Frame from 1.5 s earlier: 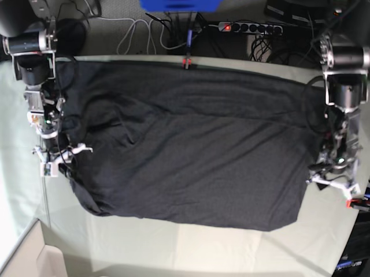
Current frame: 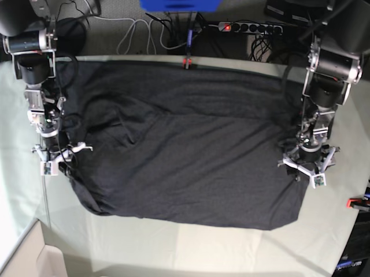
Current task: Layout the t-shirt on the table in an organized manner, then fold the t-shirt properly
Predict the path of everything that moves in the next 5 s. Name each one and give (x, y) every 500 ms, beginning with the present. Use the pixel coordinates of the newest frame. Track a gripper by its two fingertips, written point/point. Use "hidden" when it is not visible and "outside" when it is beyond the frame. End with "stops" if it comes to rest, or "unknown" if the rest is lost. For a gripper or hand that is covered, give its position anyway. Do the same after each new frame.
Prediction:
black t-shirt: (188, 144) (188, 144) (188, 143) (188, 142) (184, 141) (181, 137) (180, 134) (181, 133) (181, 130) stops
robot's left gripper: (317, 172)/(297, 176) (301, 175)/(301, 175) (295, 191)/(294, 191) (309, 187)/(309, 187) (309, 182)/(309, 182) (313, 191)/(312, 191) (320, 191)/(319, 191) (319, 187)/(318, 187) (331, 174)/(331, 174) (339, 171)/(324, 180) (340, 170)/(323, 181)
robot's right gripper: (33, 172)/(32, 171) (33, 172)/(32, 171) (34, 169)/(32, 168) (34, 169)/(33, 168) (22, 166)/(21, 165) (17, 156)/(16, 156) (16, 147)/(15, 147) (26, 142)/(25, 142) (31, 122)/(30, 122) (34, 123)/(33, 122) (43, 109)/(28, 105)

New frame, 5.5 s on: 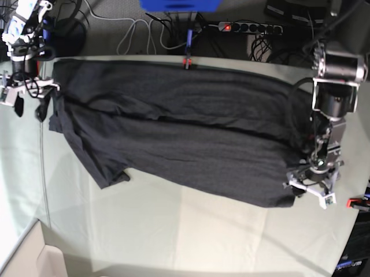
black t-shirt: (183, 129) (183, 129) (183, 129) (183, 129) (183, 130) (184, 130) (184, 129) (183, 122) (183, 115) (182, 109) (181, 106)
robot's left gripper: (320, 185)/(300, 193) (305, 181)/(285, 183) (295, 180)/(294, 180) (293, 200)/(292, 200) (296, 201)/(295, 201) (298, 201)/(297, 201) (297, 211)/(296, 211) (313, 207)/(312, 208) (318, 180)/(317, 180) (330, 144)/(329, 145) (330, 144)/(329, 144)
robot's right gripper: (37, 118)/(19, 112) (37, 118)/(18, 112) (35, 123)/(16, 117) (45, 144)/(26, 140) (85, 156)/(66, 156) (87, 145)/(71, 145) (75, 167)/(73, 167) (64, 152)/(62, 152) (65, 126)/(63, 127) (66, 110)/(65, 110) (71, 83)/(69, 84)

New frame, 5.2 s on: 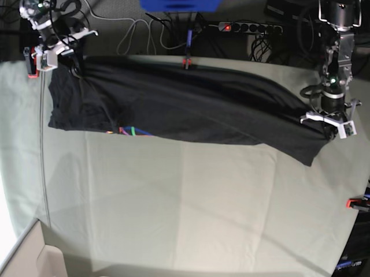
black t-shirt: (181, 105) (180, 104) (180, 104) (180, 104) (180, 104) (177, 104) (173, 103) (169, 103) stops
robot's left gripper: (329, 138)/(328, 139) (334, 129)/(321, 133) (356, 131)/(337, 140) (333, 128)/(304, 138) (319, 133)/(317, 134) (347, 147)/(345, 149) (260, 141)/(258, 141) (208, 119)/(205, 118) (220, 121)/(192, 113) (289, 119)/(263, 121) (286, 114)/(263, 116)
robot's right gripper: (70, 78)/(68, 78) (74, 73)/(66, 74) (73, 73)/(56, 74) (73, 75)/(56, 76) (73, 76)/(56, 76) (72, 79)/(55, 80) (64, 86)/(48, 84) (59, 85)/(43, 83) (59, 85)/(43, 83) (65, 84)/(49, 81) (67, 86)/(47, 82)

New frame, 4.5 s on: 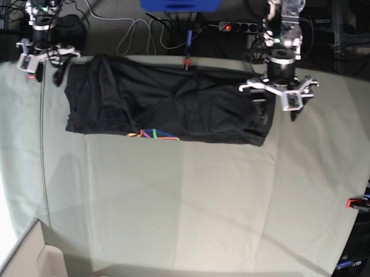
black t-shirt: (169, 103) (169, 103) (169, 103) (169, 103) (170, 102) (175, 103) (194, 105) (212, 108) (224, 109) stops
robot's left gripper: (289, 119)/(263, 121) (286, 114)/(263, 116) (290, 122)/(265, 124) (316, 120)/(291, 125) (338, 118)/(315, 125) (355, 110)/(334, 119) outside/(358, 114) outside/(364, 104) outside/(368, 101) outside/(367, 101) outside/(362, 109)
robot's right gripper: (65, 84)/(49, 81) (67, 86)/(47, 82) (101, 110)/(79, 109) (102, 107)/(81, 105) (121, 104)/(119, 104) (144, 112)/(142, 112) (241, 102)/(239, 104) (267, 107)/(266, 109) (292, 96)/(290, 99) (289, 107)/(285, 113) (302, 118)/(290, 133)

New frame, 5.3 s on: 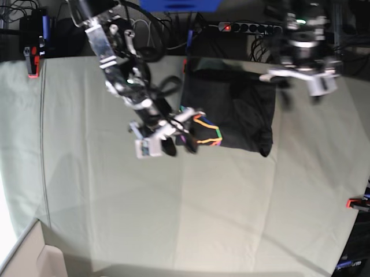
black t-shirt: (226, 110) (226, 109) (228, 109) (231, 109) (230, 109) (229, 110) (230, 110) (228, 109) (227, 109) (225, 109) (211, 126)
robot's left gripper: (312, 103)/(287, 109) (257, 106)/(231, 108) (264, 107)/(263, 107) (279, 106)/(275, 107) (294, 104)/(273, 109) (302, 106)/(283, 112) (311, 109)/(293, 117) (294, 117)/(259, 127) (286, 109)/(253, 119) (258, 112)/(251, 113) (254, 134)/(249, 134)
robot's right gripper: (230, 128)/(216, 140) (193, 115)/(178, 125) (188, 111)/(173, 122) (183, 111)/(168, 121) (184, 112)/(169, 123) (179, 110)/(164, 121) (182, 111)/(167, 121) (173, 105)/(158, 115) (168, 105)/(153, 115) (169, 105)/(154, 115) (126, 128)/(110, 135)

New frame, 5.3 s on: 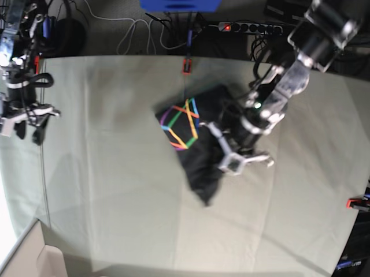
black t-shirt: (202, 137) (189, 140) (186, 143) stops
robot's left gripper: (220, 169)/(215, 167) (173, 164)/(170, 160) (181, 192)/(169, 179) (223, 218)/(196, 203) (292, 145)/(276, 144) (231, 159)/(231, 159) (214, 139)/(214, 139) (236, 126)/(236, 126) (241, 137)/(241, 137) (232, 129)/(232, 129) (222, 117)/(222, 117)
robot's right gripper: (75, 138)/(58, 141) (47, 131)/(32, 131) (50, 131)/(34, 131) (51, 130)/(35, 130) (143, 135)/(135, 139) (158, 108)/(154, 111) (131, 104)/(126, 107) (131, 103)/(126, 106) (132, 97)/(127, 100) (128, 93)/(123, 95) (125, 92)/(120, 95)

